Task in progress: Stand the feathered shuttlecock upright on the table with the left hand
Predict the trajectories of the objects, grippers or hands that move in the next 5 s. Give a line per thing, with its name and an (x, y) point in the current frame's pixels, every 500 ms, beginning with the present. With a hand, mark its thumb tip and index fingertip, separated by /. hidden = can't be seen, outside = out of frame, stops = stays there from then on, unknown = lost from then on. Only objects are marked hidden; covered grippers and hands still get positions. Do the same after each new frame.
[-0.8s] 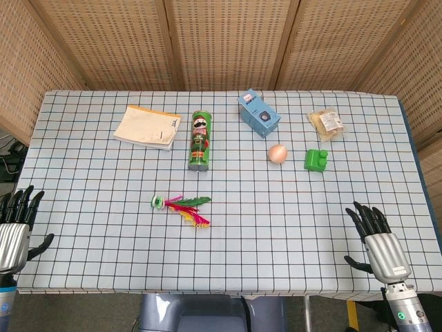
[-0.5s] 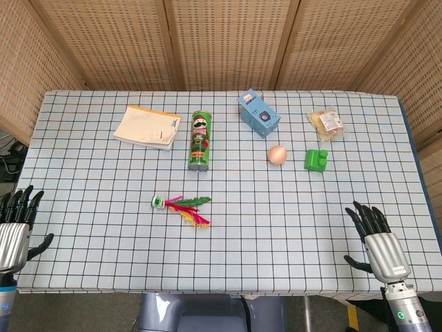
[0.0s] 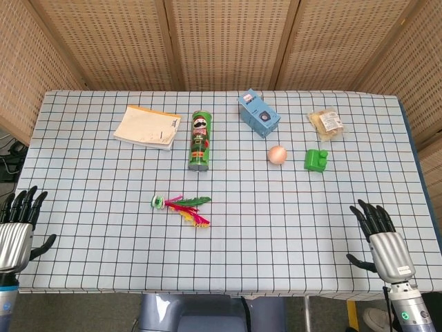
colorful feathered shuttlecock: (182, 208) (182, 208) (182, 208) (182, 208) (182, 208) (182, 208) (182, 208) (182, 208) (179, 205) (170, 198) (160, 192)
left robot hand: (55, 235)/(47, 192) (81, 230)/(83, 192) (115, 224)/(124, 193) (160, 220)/(172, 195) (192, 222)/(202, 201) (203, 220)/(211, 206) (207, 219)/(213, 208) (209, 218)/(214, 210) (204, 212)/(209, 205) (183, 200)/(187, 193) (165, 191)/(167, 185)
right robot hand: (347, 255)/(350, 207) (349, 254)/(353, 205) (351, 253)/(357, 204) (353, 252)/(360, 203) (355, 250)/(365, 200) (357, 248)/(369, 198) (357, 247)/(370, 198) (357, 247)/(371, 197) (358, 246)/(371, 197) (356, 247)/(370, 197) (354, 248)/(367, 199)

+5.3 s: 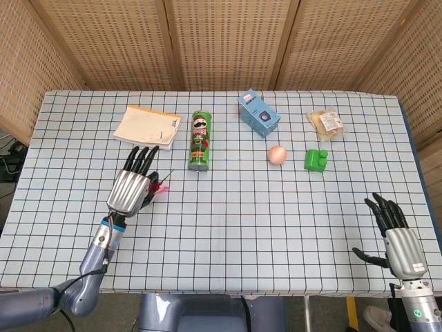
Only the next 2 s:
colorful feathered shuttlecock: (155, 189) (152, 189) (148, 189) (142, 188) (140, 190)
left robot hand: (155, 187)/(157, 182) (148, 189)/(149, 184) (140, 191)/(142, 184) (126, 194)/(129, 173) (112, 200)/(108, 158)

